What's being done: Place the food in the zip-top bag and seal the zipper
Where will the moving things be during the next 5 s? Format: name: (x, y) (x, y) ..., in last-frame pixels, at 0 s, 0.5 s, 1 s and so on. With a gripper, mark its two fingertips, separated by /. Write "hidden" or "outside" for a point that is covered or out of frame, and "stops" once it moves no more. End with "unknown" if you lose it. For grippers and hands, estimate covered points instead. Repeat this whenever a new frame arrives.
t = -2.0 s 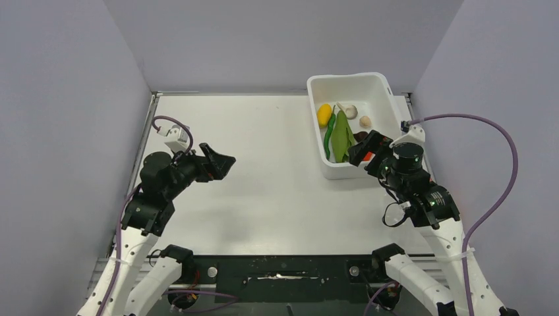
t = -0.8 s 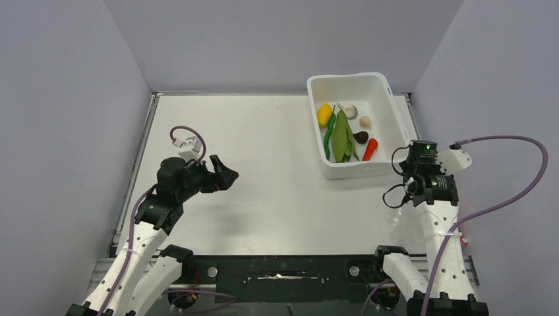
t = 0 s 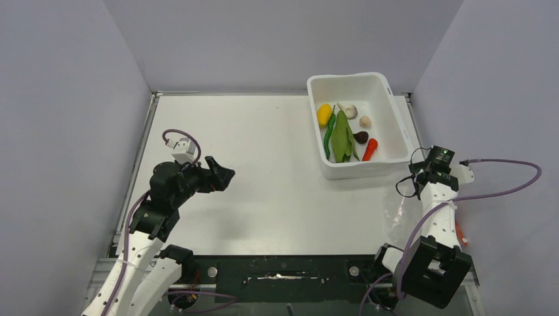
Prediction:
clear zip-top bag with orange zipper: (422, 212) (422, 212) (422, 212) (426, 211) (418, 195) (363, 192) (297, 199) (278, 206) stops
robot's right gripper: (415, 175)/(418, 190) (413, 175)/(417, 190) (412, 188)/(412, 188) (422, 186)/(422, 186) (403, 173)/(403, 173) (351, 168)/(351, 168) (276, 181)/(276, 181) (250, 187)/(260, 183) (260, 169)/(272, 159) (265, 180)/(274, 165) (268, 183)/(274, 172)

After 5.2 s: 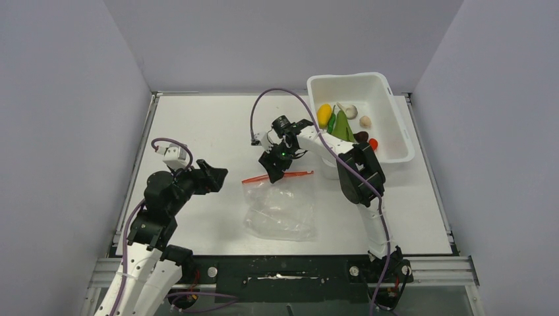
clear zip-top bag with orange zipper: (279, 207) (277, 208) (272, 201) (266, 198) (263, 203) (263, 206) (263, 207) (263, 207) (264, 205) (263, 199) (252, 181)
robot's left gripper: (208, 170)/(225, 169) (208, 170)/(225, 169) (213, 172)/(227, 170) (227, 162)/(236, 155) (232, 170)/(237, 162) (229, 172)/(235, 165) (228, 192)/(234, 185) (229, 203)/(234, 197) (228, 206)/(234, 200) (221, 191)/(229, 183) (224, 157)/(231, 149)
robot's right gripper: (270, 181)/(274, 173) (273, 175)/(273, 175) (267, 163)/(267, 163) (257, 166)/(257, 166) (248, 168)/(248, 168) (250, 167)/(256, 160) (258, 171)/(267, 159) (271, 180)/(277, 171) (271, 182)/(272, 180) (274, 171)/(274, 171) (264, 158)/(264, 158)

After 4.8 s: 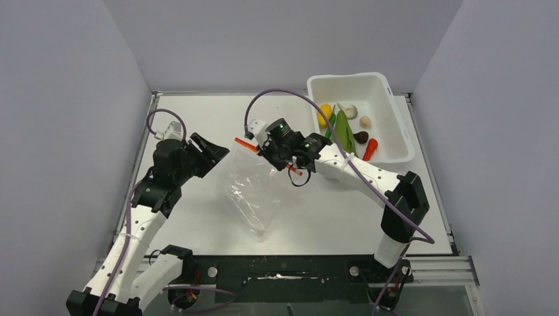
clear zip-top bag with orange zipper: (258, 186) (240, 172) (232, 162) (228, 164) (226, 163) (232, 163) (231, 166) (237, 163) stops
robot's left gripper: (219, 158)/(227, 150) (230, 158)/(236, 149) (232, 159)/(237, 151) (229, 155)/(233, 147) (225, 153)/(225, 153) (228, 157)/(228, 157) (230, 158)/(230, 158) (231, 159)/(236, 156) (242, 160)/(245, 157) stops
robot's right gripper: (269, 161)/(269, 161) (253, 155)/(253, 155) (247, 156)/(247, 156) (242, 161)/(242, 161) (237, 171)/(242, 166) (240, 169)/(249, 160) (240, 174)/(240, 173) (252, 169)/(252, 169) (246, 170)/(246, 170) (245, 172)/(245, 172) (245, 169)/(251, 164)

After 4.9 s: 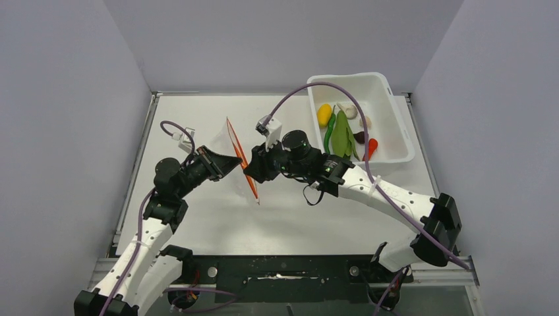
clear zip-top bag with orange zipper: (238, 161) (239, 161) (243, 157) (249, 152) (263, 149) (254, 154) (246, 150) (242, 153) (241, 157) (220, 140) (222, 149)
robot's left gripper: (241, 158)/(241, 158) (240, 160)/(240, 160) (232, 156)/(232, 156) (223, 158)/(226, 157) (234, 152)/(243, 148) (233, 153)/(239, 150) (216, 150)/(216, 150) (214, 151)/(214, 151) (214, 151)/(214, 151) (205, 138)/(205, 138) (221, 154)/(221, 154)
robot's right gripper: (244, 170)/(250, 165) (244, 163)/(247, 160) (259, 153)/(259, 153) (266, 148)/(266, 148) (260, 148)/(260, 148) (254, 150)/(254, 150) (272, 145)/(272, 145) (260, 152)/(266, 150) (270, 130)/(287, 124) (338, 107)/(353, 107) (345, 125)/(356, 125)

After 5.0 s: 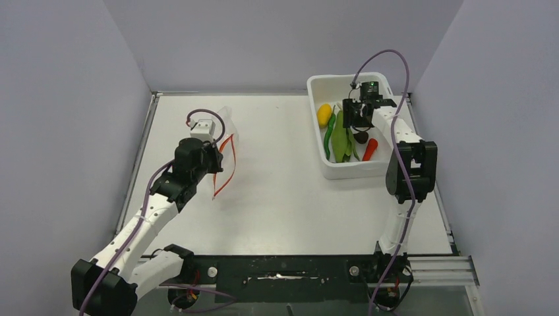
clear zip-top bag with orange zipper: (222, 150) (223, 151) (222, 152) (220, 151) (220, 151) (219, 151) (218, 150) (204, 149) (198, 149) (203, 149) (207, 150)
green leafy vegetable: (342, 138) (342, 138) (342, 138) (339, 134) (338, 126) (332, 131) (317, 153) (290, 186) (293, 193) (300, 192) (301, 189)
robot's left gripper: (222, 155)/(222, 155) (223, 158)/(223, 158) (222, 158)/(222, 158) (220, 157)/(220, 157) (219, 157)/(219, 157) (218, 157)/(218, 157) (217, 157)/(217, 157) (195, 151)/(195, 151) (193, 152)/(193, 152) (199, 153)/(199, 153) (203, 154)/(203, 154)
robot's right gripper: (345, 126)/(355, 126) (343, 128)/(348, 128) (344, 131)/(344, 131) (345, 123)/(345, 123) (347, 112)/(347, 112) (345, 113)/(345, 113) (320, 134)/(320, 134) (288, 174)/(288, 174) (273, 185)/(284, 179) (279, 189)/(298, 179) (289, 188)/(295, 185)

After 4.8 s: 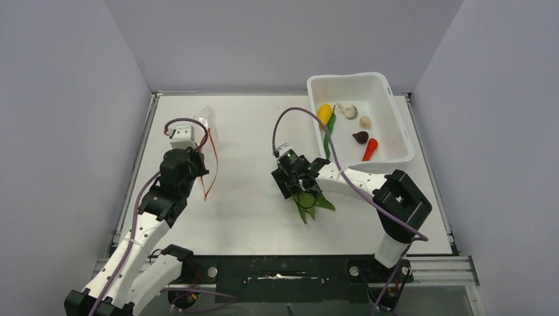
clear zip-top bag with orange zipper: (205, 149) (210, 150) (213, 150) (215, 150) (218, 151) (221, 154) (224, 156) (228, 154) (230, 153) (232, 157) (235, 163)
green leafy vegetable: (301, 191) (301, 186) (286, 191) (270, 197) (262, 192) (258, 183) (251, 178) (250, 168) (253, 167) (254, 171) (254, 176)
robot's left gripper: (202, 154)/(202, 154) (208, 155)/(208, 155) (212, 157)/(212, 157) (215, 157)/(215, 157) (220, 157)/(220, 157) (231, 162)/(231, 162) (237, 164)/(237, 164) (245, 169)/(245, 169) (245, 169)/(245, 169) (240, 165)/(240, 165) (244, 167)/(244, 167)
robot's right gripper: (285, 191)/(299, 183) (290, 186)/(293, 184) (277, 188)/(279, 187) (260, 201)/(261, 200) (249, 190)/(250, 189) (247, 181)/(248, 181) (239, 174)/(241, 174) (240, 163)/(241, 163) (244, 159)/(249, 158) (252, 174)/(254, 174) (243, 161)/(244, 161)

